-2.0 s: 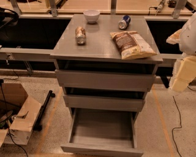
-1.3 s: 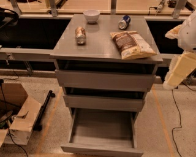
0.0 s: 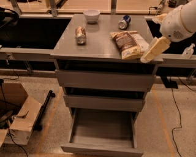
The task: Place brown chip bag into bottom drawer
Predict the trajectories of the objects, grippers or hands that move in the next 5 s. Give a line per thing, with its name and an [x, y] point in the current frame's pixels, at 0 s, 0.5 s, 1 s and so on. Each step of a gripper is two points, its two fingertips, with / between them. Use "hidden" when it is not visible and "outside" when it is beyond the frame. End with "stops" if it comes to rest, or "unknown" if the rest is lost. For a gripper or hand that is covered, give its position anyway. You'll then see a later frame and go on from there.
brown chip bag: [133, 45] [133, 45] [133, 45] [133, 45] [132, 46] [133, 47] [136, 51] [138, 53] [143, 58] [143, 69] [135, 93]
robot gripper: [143, 60]/[153, 19] [135, 58]/[147, 24] [128, 56]/[141, 29] [125, 56]/[137, 33] [123, 56]/[133, 36] [126, 55]/[133, 41] [130, 53]/[136, 46] [134, 52]/[138, 47] [138, 54]/[142, 48] [138, 63]/[141, 57] [129, 87]/[132, 81]

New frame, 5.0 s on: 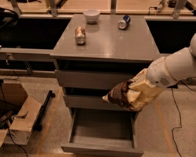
brown chip bag: [135, 93] [129, 101] [124, 109] [119, 116] [115, 122] [115, 124] [115, 125] [115, 125] [115, 127] [114, 129] [113, 132]
robot gripper: [129, 87]/[132, 81] [124, 95]/[127, 89] [120, 103]/[122, 98] [116, 110]/[118, 105] [113, 117]/[115, 113] [112, 119]/[115, 115] [112, 121]/[114, 117] [111, 121]/[113, 117] [111, 123]/[114, 119] [112, 125]/[114, 121] [113, 127]/[115, 124]

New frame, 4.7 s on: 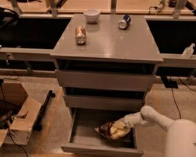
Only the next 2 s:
brown chip bag: [114, 130] [113, 133] [112, 133] [111, 134] [110, 139]
robot gripper: [112, 125]/[115, 122] [113, 129]/[115, 126] [112, 129]/[115, 126] [111, 130]/[114, 125] [110, 135]/[117, 123]

